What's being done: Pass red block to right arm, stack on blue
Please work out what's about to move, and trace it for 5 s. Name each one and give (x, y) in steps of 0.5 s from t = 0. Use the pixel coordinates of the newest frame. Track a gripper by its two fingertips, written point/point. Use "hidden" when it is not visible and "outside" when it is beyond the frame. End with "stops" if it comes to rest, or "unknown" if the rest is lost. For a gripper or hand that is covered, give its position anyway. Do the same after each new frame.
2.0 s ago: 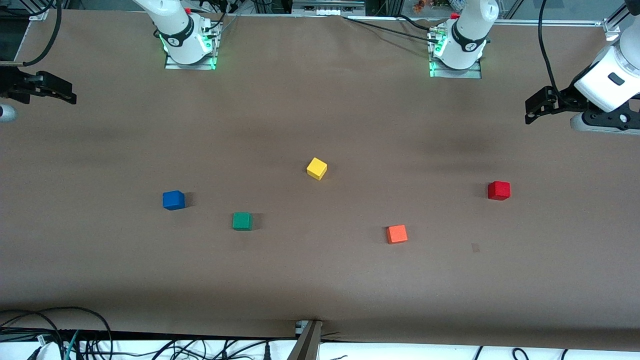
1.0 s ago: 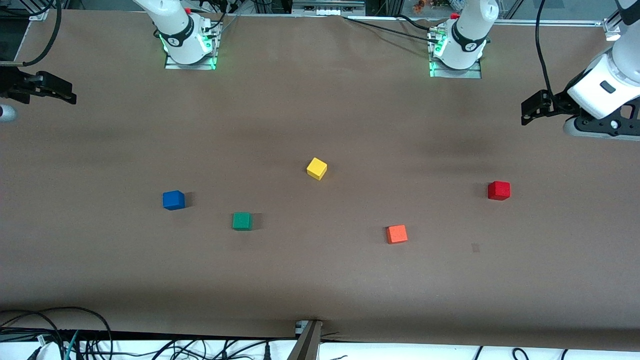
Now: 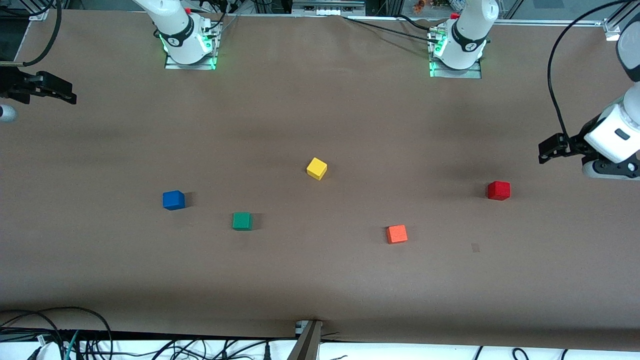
red block: (499, 190) (499, 190) (499, 190) (499, 190) (491, 192) (479, 195) (466, 197) (424, 197) (388, 194) (355, 187) (332, 182)
robot's left gripper: (541, 160)/(581, 162) (520, 172)/(553, 174) (502, 184)/(531, 187) (490, 188)/(517, 191) (483, 187)/(508, 191) (487, 188)/(502, 192) (462, 190)/(475, 200) (421, 190)/(431, 202) (384, 184)/(388, 200) (353, 179)/(354, 198) (319, 166)/(320, 186)
robot's right gripper: (31, 99)/(73, 100) (31, 100)/(73, 100) (32, 101)/(75, 102) (32, 102)/(75, 102) (33, 102)/(75, 102) (36, 103)/(77, 103) (39, 105)/(80, 106) (56, 116)/(95, 115) (123, 132)/(149, 127) (190, 153)/(201, 151) (245, 168)/(250, 171)

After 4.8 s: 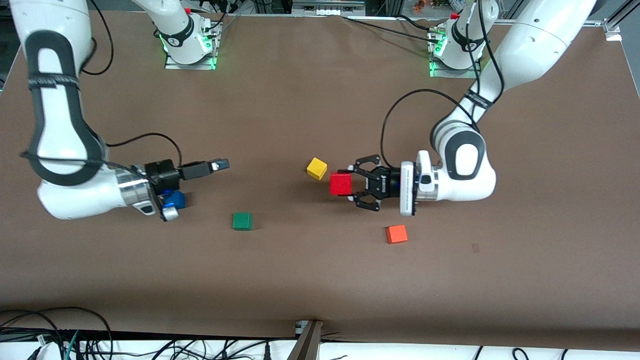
red block: (341, 184) (323, 181) (306, 177) (299, 177) (297, 178) (295, 180) (276, 182) (233, 185) (188, 189) (168, 192) (165, 193)
robot's left gripper: (337, 172)/(337, 192) (316, 166)/(317, 186) (304, 166)/(305, 186) (297, 167)/(298, 186) (294, 167)/(296, 186) (297, 169)/(301, 197) (299, 167)/(304, 199) (335, 162)/(338, 194) (371, 153)/(378, 182) (412, 159)/(428, 182) (461, 148)/(492, 167)
robot's right gripper: (223, 162)/(229, 163) (262, 167)/(267, 171) (280, 169)/(284, 174) (286, 173)/(291, 179) (292, 173)/(296, 178) (293, 176)/(296, 180) (278, 181)/(283, 183) (230, 186)/(241, 186) (174, 190)/(191, 187) (154, 192)/(172, 189) (151, 195)/(168, 191)

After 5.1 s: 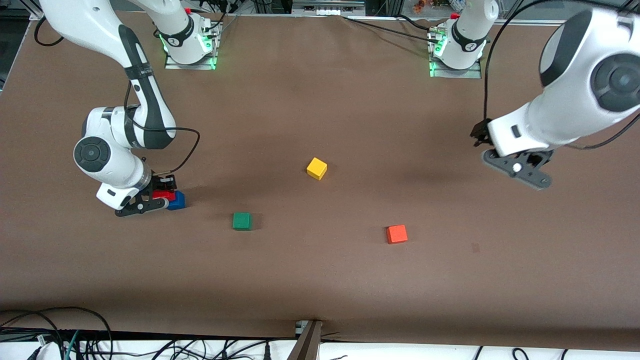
robot's left gripper: (478, 143)/(514, 159) (533, 134)/(577, 141) (540, 130)/(583, 132) (537, 126)/(580, 128) (536, 125)/(579, 127) (529, 125)/(572, 127) stops
robot's right gripper: (152, 194)/(169, 191) (152, 195)/(169, 191) (153, 195)/(170, 191) (154, 195)/(171, 192) (143, 196)/(172, 191) (119, 179)/(151, 173) (88, 151)/(124, 146) (69, 133)/(108, 129) (58, 108)/(97, 106) (30, 89)/(75, 88) (30, 84)/(73, 84)

